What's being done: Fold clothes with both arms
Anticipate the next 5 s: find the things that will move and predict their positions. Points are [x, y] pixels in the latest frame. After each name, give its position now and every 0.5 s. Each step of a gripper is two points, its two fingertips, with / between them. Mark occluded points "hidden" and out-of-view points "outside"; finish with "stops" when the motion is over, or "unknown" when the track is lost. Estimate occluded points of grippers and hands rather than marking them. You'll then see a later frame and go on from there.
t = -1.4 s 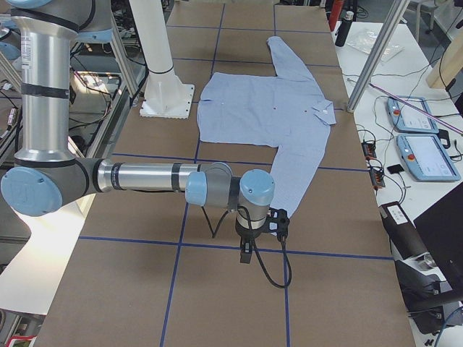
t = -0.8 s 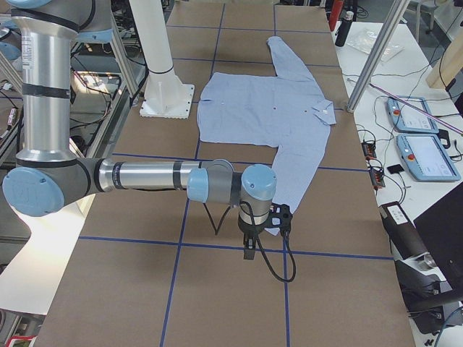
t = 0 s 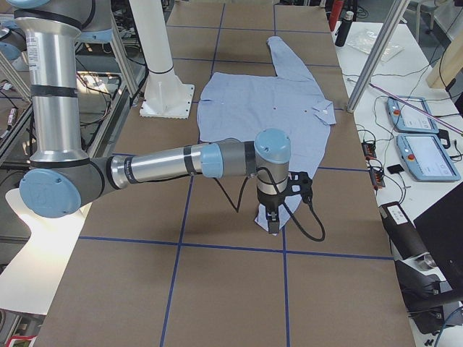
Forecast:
robot's right gripper: [273, 201]/[277, 226] [280, 185]/[286, 209] [274, 178]/[277, 201] [268, 185]/[267, 207] [264, 206]/[262, 225] [264, 206]/[262, 222] [263, 210]/[261, 225] [262, 214]/[260, 227] [262, 214]/[260, 225] [262, 217]/[262, 217] [275, 179]/[275, 179]

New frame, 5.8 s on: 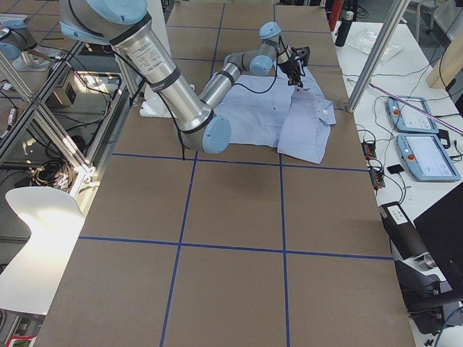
robot's left gripper: outside outside outside outside outside outside [284, 9]/[281, 15] [276, 28]/[276, 32] [271, 37]/[272, 41] stops
robot's right gripper: [300, 89]/[300, 89] [301, 74]/[301, 74] [293, 78]/[293, 78] [288, 77]/[288, 77] [287, 63]/[287, 68] [290, 54]/[290, 63] [281, 74]/[283, 85] [276, 90]/[280, 102] [274, 94]/[279, 108] stops

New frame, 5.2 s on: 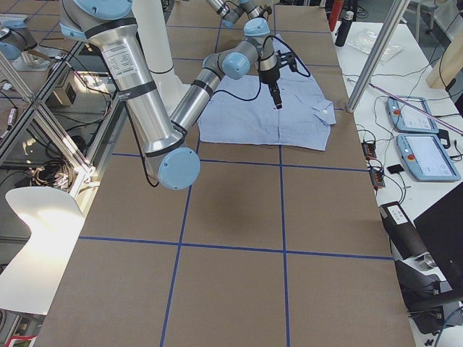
robot's left gripper: [272, 41]/[272, 41] [277, 38]/[277, 38] [290, 42]/[290, 42] [292, 58]/[292, 58] [294, 68]/[294, 69] [290, 81]/[290, 81] [278, 94]/[278, 94] [270, 103]/[270, 103] [266, 96]/[265, 103] [255, 69]/[251, 76] [248, 53]/[243, 60]
robot's right gripper: [275, 95]/[279, 108] [275, 94]/[280, 108] [275, 94]/[280, 108] [275, 95]/[279, 109] [275, 95]/[279, 109] [275, 95]/[279, 109] [275, 95]/[279, 109] [275, 96]/[279, 109] [273, 93]/[276, 107] [256, 85]/[255, 99] [226, 86]/[223, 100]

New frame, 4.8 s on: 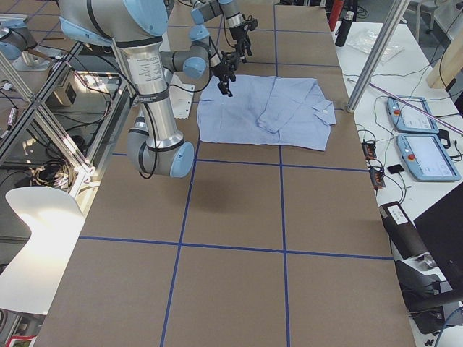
robot's left gripper: [251, 58]/[246, 65] [243, 49]/[239, 55] [232, 58]/[230, 63] [223, 65]/[222, 70] [219, 71]/[218, 75] stops
robot's right gripper: [237, 82]/[234, 96] [220, 91]/[216, 105] [218, 101]/[214, 116] stops

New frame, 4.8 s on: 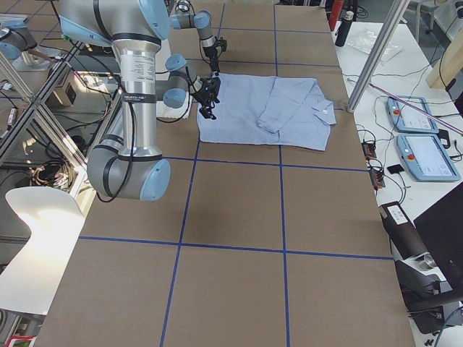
robot's right gripper: [218, 104]/[215, 119] [218, 104]/[215, 119] [218, 106]/[214, 122] [216, 119]/[214, 135] [211, 129]/[209, 141] [207, 133]/[204, 141] [203, 134]/[200, 141] stops

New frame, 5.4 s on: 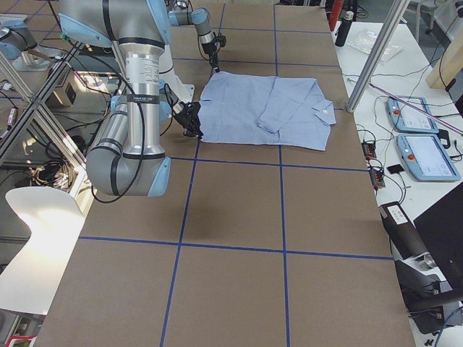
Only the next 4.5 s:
light blue long-sleeved shirt: [265, 111] [265, 111] [265, 111] [265, 111] [264, 110] [262, 107] [249, 98] [247, 95] [257, 98] [265, 100]
robot's left gripper: [218, 72]/[218, 72] [218, 72]/[218, 72] [218, 73]/[218, 73] [218, 73]/[218, 73] [218, 72]/[218, 72] [215, 62]/[215, 62] [204, 37]/[204, 37] [213, 28]/[213, 28] [247, 40]/[247, 40] [275, 39]/[275, 39]
robot's right gripper: [202, 136]/[201, 139] [203, 137]/[201, 140] [203, 138]/[201, 141] [202, 139]/[201, 141] [202, 140]/[202, 140] [205, 125]/[205, 125] [198, 98]/[198, 98] [202, 86]/[202, 86] [225, 83]/[225, 83] [260, 95]/[260, 95]

